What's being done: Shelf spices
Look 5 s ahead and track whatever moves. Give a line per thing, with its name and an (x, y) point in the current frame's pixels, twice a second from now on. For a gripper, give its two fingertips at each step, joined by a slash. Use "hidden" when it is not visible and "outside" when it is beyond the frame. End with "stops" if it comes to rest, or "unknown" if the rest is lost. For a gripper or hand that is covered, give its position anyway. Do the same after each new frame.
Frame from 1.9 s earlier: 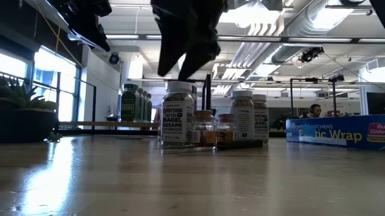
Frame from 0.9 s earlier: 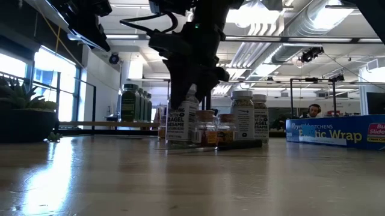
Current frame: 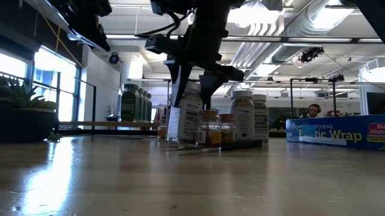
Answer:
white-lidded bagel seasoning jar: (185, 114) (184, 113) (175, 108) (150, 54) (129, 10) (150, 10) (149, 14) (140, 17) (135, 19) (129, 25) hidden
robot's left gripper: (109, 50)/(109, 50) (109, 50)/(109, 50) (109, 50)/(109, 50) (109, 50)/(109, 50) (119, 44)/(119, 44) (138, 15)/(138, 15) (129, 12)/(127, 7) (131, 35)/(125, 22) (131, 34)/(124, 22) (140, 41)/(138, 35) outside
robot's right gripper: (176, 108)/(194, 112) (177, 108)/(194, 112) (165, 104)/(179, 108) (143, 41)/(152, 49) outside/(137, 3) outside (151, 11)/(151, 16) (139, 3)/(140, 12) (136, 10)/(139, 17) (130, 18)/(133, 25) outside/(159, 7)

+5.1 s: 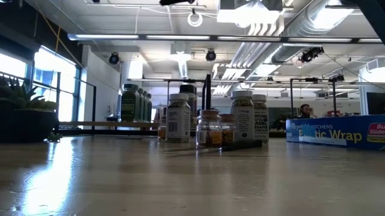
white-lidded bagel seasoning jar: hidden hidden hidden hidden hidden (119, 0) (119, 4) (115, 9) (109, 14) (102, 19) (96, 46)
robot's left gripper: outside outside outside outside outside (116, 8)/outside (118, 14)/outside (125, 15)/outside (126, 16)/(118, 1) (109, 28)/(102, 20) (92, 51)/(86, 47)
robot's right gripper: outside/(158, 3) outside outside outside outside outside/(132, 6) (129, 1)/(136, 12) (130, 5)/(136, 17) (132, 9)/(139, 21) (138, 1)/(146, 18) outside/(161, 12)

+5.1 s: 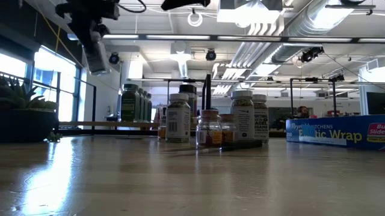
white-lidded bagel seasoning jar: (94, 52) (91, 77) (86, 97) (84, 102) (81, 101) stops
robot's left gripper: (97, 57)/(91, 54) (101, 82)/(95, 79) (89, 98)/(83, 96) (86, 103)/(80, 101) (84, 101)/(77, 99) (80, 103)/(73, 102) (79, 103)/(72, 102) (82, 103)/(74, 103) (84, 103)/(75, 102) (88, 103)/(79, 103) (89, 103)/(80, 103)
robot's right gripper: outside/(161, 6) outside outside outside outside outside outside outside outside stops

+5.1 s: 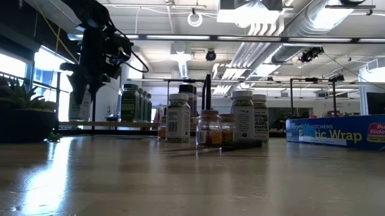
robot's left gripper: (89, 103)/(79, 103) (90, 103)/(81, 103) (91, 102)/(82, 102) (109, 92)/(101, 91) (121, 99)/(116, 100) (125, 98)/(120, 99) (125, 98)/(120, 100) (127, 98)/(123, 99) (123, 97)/(118, 98) (119, 72)/(117, 74) (119, 55)/(119, 55)
robot's right gripper: outside outside outside outside outside outside outside outside outside outside/(170, 15) (163, 46)/(177, 53)

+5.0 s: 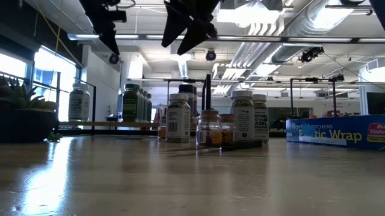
robot's left gripper: (119, 55)/(119, 55) (124, 80)/(123, 81) (128, 93)/(126, 93) (128, 98)/(126, 97) (130, 97)/(128, 96) (132, 97)/(129, 97) (123, 98)/(120, 97) (101, 91)/(97, 90) (102, 14)/(97, 4) outside outside
robot's right gripper: (163, 46)/(177, 53) (167, 45)/(179, 53) (174, 43)/(184, 52) (175, 44)/(183, 52) (175, 44)/(183, 52) (175, 44)/(183, 52) (174, 44)/(183, 52) (175, 40)/(184, 50) (151, 10)/(166, 24) outside outside/(135, 11)

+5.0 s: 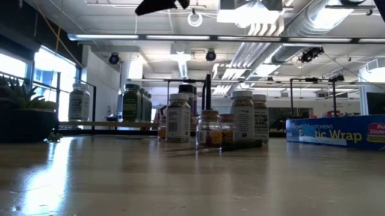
white-lidded bagel seasoning jar: (178, 118) (178, 118) (178, 118) (176, 118) (170, 117) (127, 45) hidden hidden hidden (112, 0) hidden
robot's right gripper: outside/(135, 11) (154, 53)/(174, 56) (167, 85)/(183, 80) (166, 104)/(183, 102) (160, 112)/(172, 111) (117, 44)/(129, 50) outside outside outside outside outside

